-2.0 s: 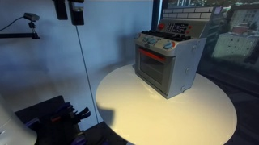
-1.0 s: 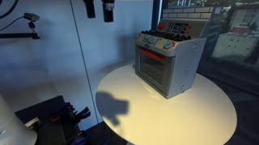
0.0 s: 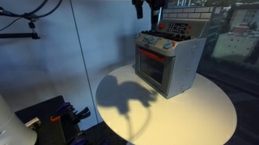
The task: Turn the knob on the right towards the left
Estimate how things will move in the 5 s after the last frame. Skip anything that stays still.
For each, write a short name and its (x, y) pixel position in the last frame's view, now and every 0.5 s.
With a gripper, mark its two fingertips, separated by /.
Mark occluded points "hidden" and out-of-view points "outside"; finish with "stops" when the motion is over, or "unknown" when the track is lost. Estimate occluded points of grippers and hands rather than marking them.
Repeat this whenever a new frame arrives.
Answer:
gripper: (154, 23)/(140, 19) (165, 31)/(153, 25) (170, 36)/(159, 29) (169, 36)/(159, 29) (169, 39)/(160, 32) (170, 42)/(161, 34) (170, 41)/(162, 32) (169, 44)/(163, 34) (168, 46)/(162, 35) stops

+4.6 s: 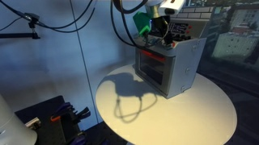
gripper: (168, 47)/(162, 36) (168, 46)/(162, 36) (169, 46)/(164, 38) (170, 46)/(167, 41) (169, 44)/(168, 42) (169, 44)/(168, 42) (169, 44)/(168, 42) (170, 44)/(168, 42) (170, 42)/(168, 41) (171, 41)/(168, 40) (163, 42)/(161, 42)

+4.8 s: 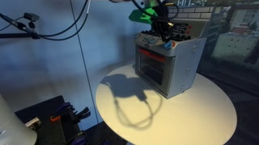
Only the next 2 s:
gripper: (167, 42)/(165, 41) (154, 43)/(153, 42) (144, 44)/(137, 40) (135, 44)/(124, 39) (128, 45)/(117, 40)

